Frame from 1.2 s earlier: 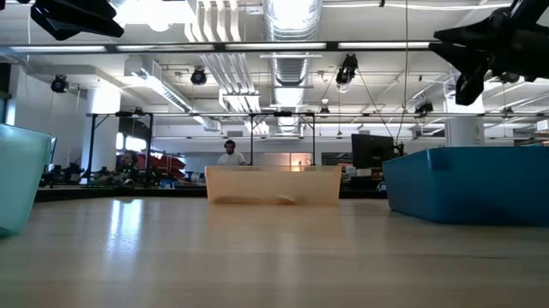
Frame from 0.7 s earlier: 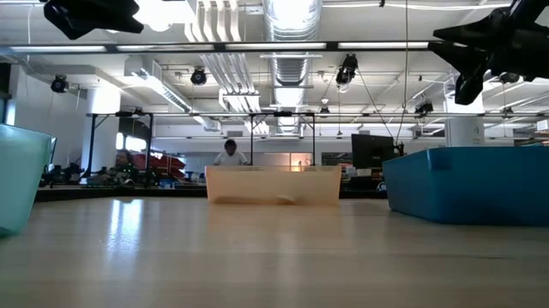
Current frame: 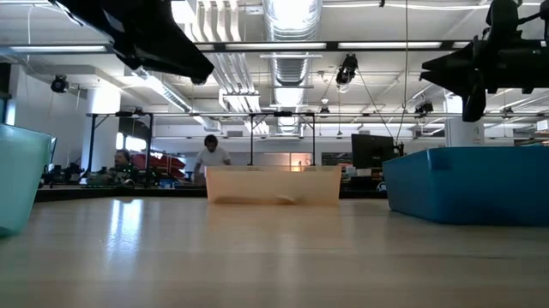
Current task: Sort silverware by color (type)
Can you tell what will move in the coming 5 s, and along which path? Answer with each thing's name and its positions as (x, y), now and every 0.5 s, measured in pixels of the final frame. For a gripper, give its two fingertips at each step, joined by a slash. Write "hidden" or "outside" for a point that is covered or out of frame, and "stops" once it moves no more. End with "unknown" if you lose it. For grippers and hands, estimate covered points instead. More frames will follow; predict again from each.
robot's left gripper: (207, 72)/(209, 67) (173, 111)/(179, 105) (152, 121)/(157, 114) (145, 112)/(149, 105) (138, 100)/(143, 92) stops

